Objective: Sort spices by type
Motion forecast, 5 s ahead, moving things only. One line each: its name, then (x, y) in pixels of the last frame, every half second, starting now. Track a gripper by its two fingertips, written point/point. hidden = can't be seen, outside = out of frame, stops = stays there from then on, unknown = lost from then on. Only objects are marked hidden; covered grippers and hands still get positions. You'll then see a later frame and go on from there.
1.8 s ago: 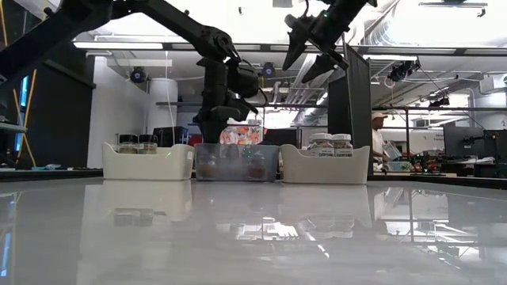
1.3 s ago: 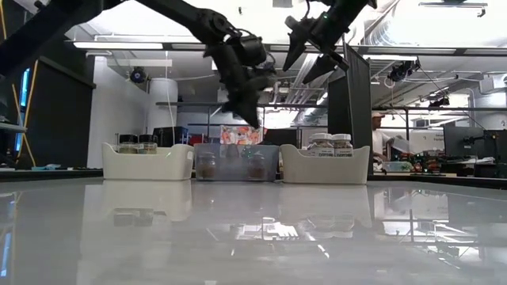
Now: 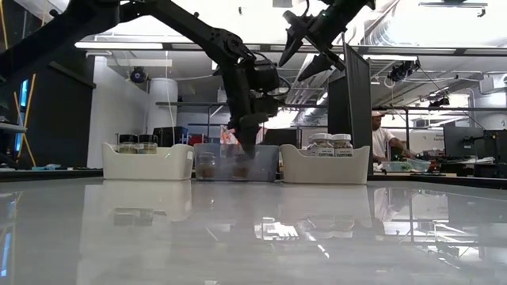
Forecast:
small jar of brown spice: (241, 165) (222, 165) stops
robot's left gripper: (253, 157)/(253, 157) (234, 159)/(234, 159) (242, 139)/(242, 139) (210, 95)/(210, 95) (194, 58)/(194, 58) (197, 60)/(200, 53) (193, 67)/(201, 51) (194, 69)/(201, 53) (194, 69)/(202, 53) (194, 69)/(201, 54) (199, 62)/(206, 45)
robot's right gripper: (280, 67)/(297, 81) (280, 67)/(297, 81) (279, 66)/(296, 80) (317, 42)/(331, 56) (421, 16)/(425, 48) outside outside outside outside outside (461, 75)/(462, 76)

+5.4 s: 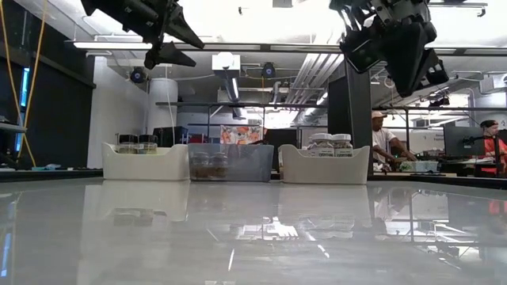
small jar of brown spice: hidden hidden hidden hidden hidden hidden hidden hidden (382, 105) (279, 58) (250, 30)
robot's left gripper: (196, 65)/(204, 48) (197, 64)/(204, 47) (197, 64)/(204, 48) (197, 64)/(204, 48) (197, 64)/(204, 48) (197, 64)/(204, 48) (196, 66)/(203, 50) (197, 64)/(204, 48) (199, 52)/(205, 35) (191, 17)/(194, 2) (202, 8)/(205, 2)
robot's right gripper: (404, 94)/(406, 96) (493, 37)/(494, 72) outside outside outside outside outside outside (392, 122)/(388, 122) (252, 56)/(262, 67) (235, 20)/(242, 35)

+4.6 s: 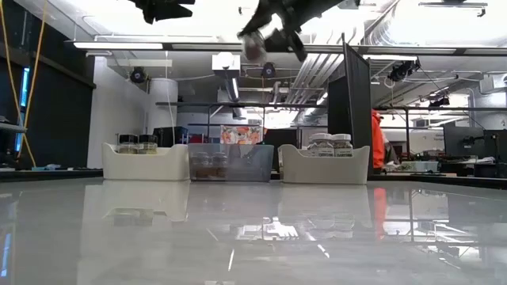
small jar of brown spice: (253, 46) (249, 26) (245, 9) (249, 4) (251, 1) (251, 0) (251, 0) (251, 0) (250, 0) hidden hidden
robot's left gripper: (193, 14)/(195, 3) (205, 6)/(209, 1) outside outside outside outside/(246, 2) outside/(239, 16) outside/(239, 14) (233, 13)/(238, 31) outside/(239, 15) outside/(242, 14)
robot's right gripper: (240, 38)/(248, 52) (234, 17)/(241, 32) outside/(248, 8) outside/(251, 8) outside/(254, 10) outside/(253, 10) outside/(254, 6) outside/(253, 6) outside/(253, 5) outside/(253, 3) outside

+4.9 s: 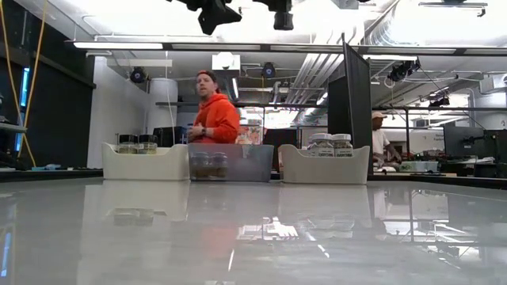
robot's left gripper: outside/(241, 16) outside outside/(248, 0) outside outside outside outside outside outside outside (216, 4)/(224, 6)
robot's right gripper: outside outside outside outside/(255, 3) outside outside outside outside outside outside/(249, 8) outside/(250, 20)

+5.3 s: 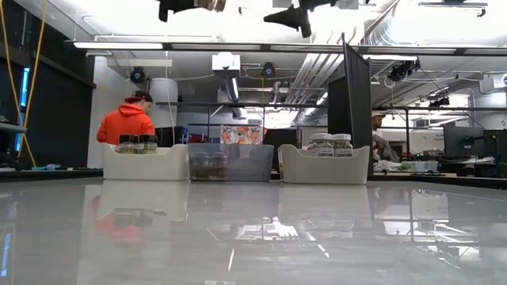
small jar of brown spice: (211, 2) (227, 0) hidden hidden hidden hidden hidden (242, 1) (264, 74) (245, 123) (244, 157)
robot's left gripper: (210, 3)/outside (230, 1)/outside outside outside outside outside outside (239, 6)/outside (216, 55)/(219, 33) (192, 69)/(200, 53) (162, 67)/(173, 53)
robot's right gripper: outside/(263, 19) outside outside outside outside outside outside outside (258, 65)/(266, 72) (238, 118)/(246, 121) (236, 151)/(246, 154)

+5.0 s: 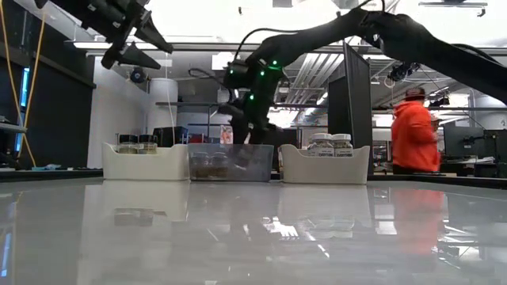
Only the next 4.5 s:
small jar of brown spice: (244, 157) (244, 163) (244, 165) (244, 165) (244, 165) (244, 165) (239, 165) (232, 165) stops
robot's left gripper: (162, 67)/(173, 53) (161, 70)/(172, 56) (161, 70)/(172, 56) (160, 71)/(171, 58) (160, 71)/(171, 58) (160, 71)/(171, 58) (161, 70)/(172, 57) (161, 70)/(172, 57) (134, 59)/(131, 29) outside
robot's right gripper: (236, 151)/(246, 154) (236, 156)/(250, 160) (230, 150)/(245, 155) (262, 146)/(266, 147) (258, 151)/(258, 151) (259, 162)/(259, 162) (253, 166)/(253, 166) (247, 158)/(247, 158) (259, 117)/(259, 117) (273, 99)/(273, 99)

